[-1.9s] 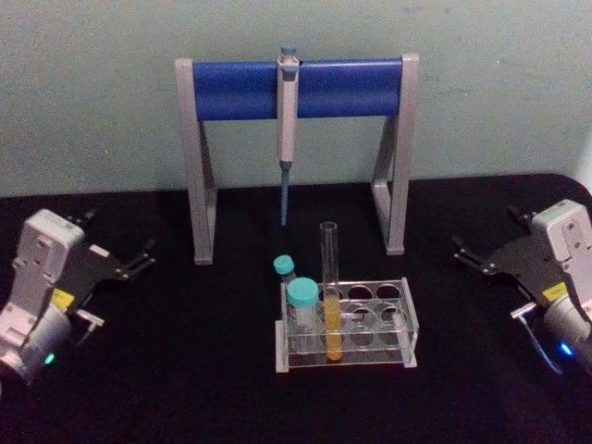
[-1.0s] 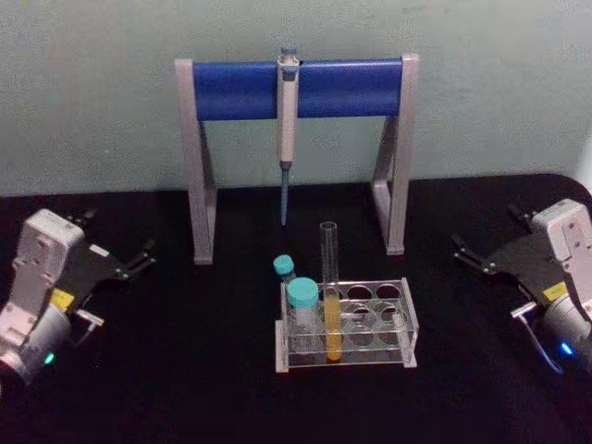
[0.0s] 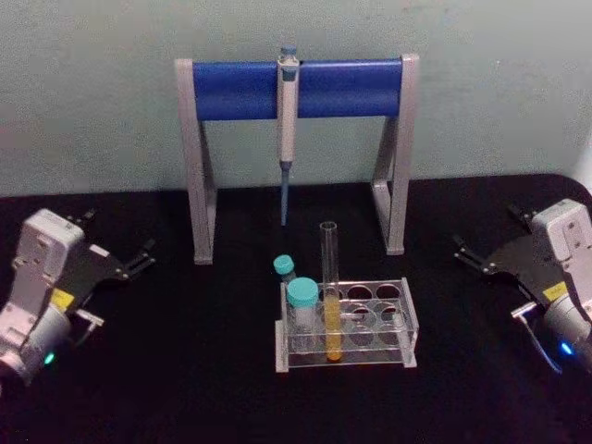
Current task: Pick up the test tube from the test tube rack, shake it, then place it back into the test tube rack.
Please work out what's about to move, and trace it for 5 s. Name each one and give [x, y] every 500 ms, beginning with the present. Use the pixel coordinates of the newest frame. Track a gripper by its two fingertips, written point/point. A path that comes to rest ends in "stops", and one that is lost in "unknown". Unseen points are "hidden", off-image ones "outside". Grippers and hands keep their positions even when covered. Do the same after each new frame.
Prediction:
robot's right gripper: [459, 237]/[512, 208] [448, 253]/[500, 223] [391, 280]/[439, 248] [338, 296]/[383, 260] [314, 279]/[357, 246] [303, 271]/[344, 239] [301, 271]/[342, 239] [306, 266]/[336, 242] [318, 259]/[329, 250] stops

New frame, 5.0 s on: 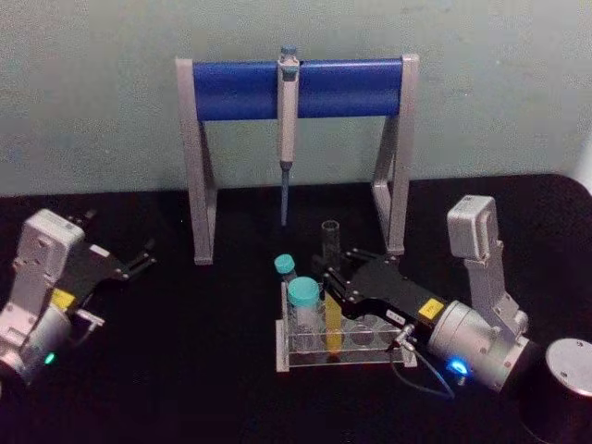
glass test tube with orange liquid: [332, 288] [339, 286] [340, 259] [346, 231] [354, 203] [355, 199] [353, 200] [351, 202] [372, 198] [385, 219] [382, 227]
robot's right gripper: [319, 256]/[329, 248] [327, 257]/[337, 248] [326, 237]/[337, 227] [335, 185]/[346, 176] [341, 168]/[352, 160] [375, 180]/[386, 172] [341, 205]/[352, 196] [342, 171]/[353, 162] [358, 165]/[369, 157] [386, 181]/[398, 173] [345, 207]/[356, 198]

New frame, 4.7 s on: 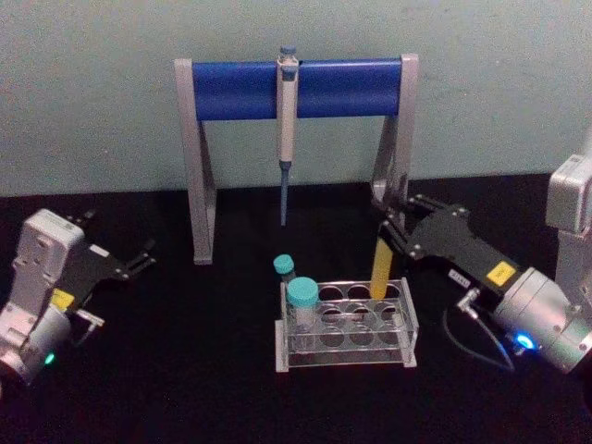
glass test tube with orange liquid: [388, 234] [379, 223] [370, 212] [369, 203] [397, 207] [369, 246] [368, 228] [367, 210] stops
robot's right gripper: [377, 201]/[388, 192] [337, 193]/[348, 185] [351, 173]/[362, 165] [357, 172]/[368, 164] [389, 176]/[400, 169] [358, 214]/[369, 205] [340, 184]/[350, 176] [358, 175]/[369, 167] stops

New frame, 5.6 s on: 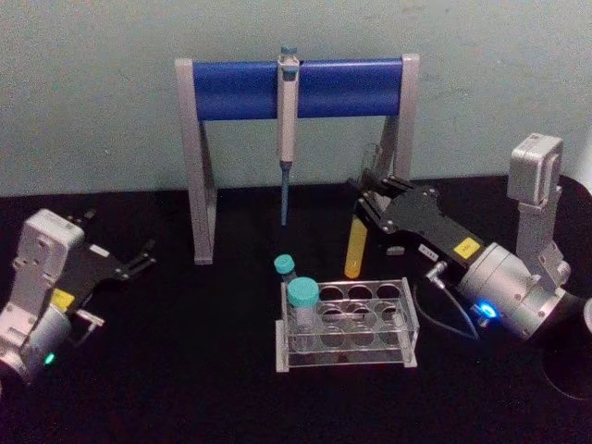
glass test tube with orange liquid: [362, 211] [346, 234] [342, 247] [339, 258] [336, 270] [335, 283] [334, 296] [331, 294] stops
robot's right gripper: [354, 180]/[365, 172] [336, 205]/[346, 195] [331, 216]/[341, 206] [328, 229]/[338, 219] [325, 241]/[334, 232] [323, 255]/[332, 245] [322, 267]/[331, 258] [323, 267]/[332, 258] [312, 273]/[338, 248] [307, 281]/[345, 243] [307, 267]/[347, 226]

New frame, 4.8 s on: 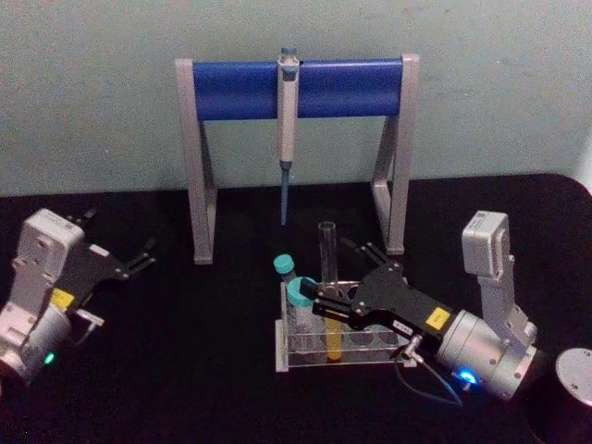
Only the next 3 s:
robot's right gripper: [306, 280]/[344, 242] [339, 223]/[386, 184] [419, 224]/[477, 196] [438, 268]/[495, 249] [440, 291]/[495, 275] stops

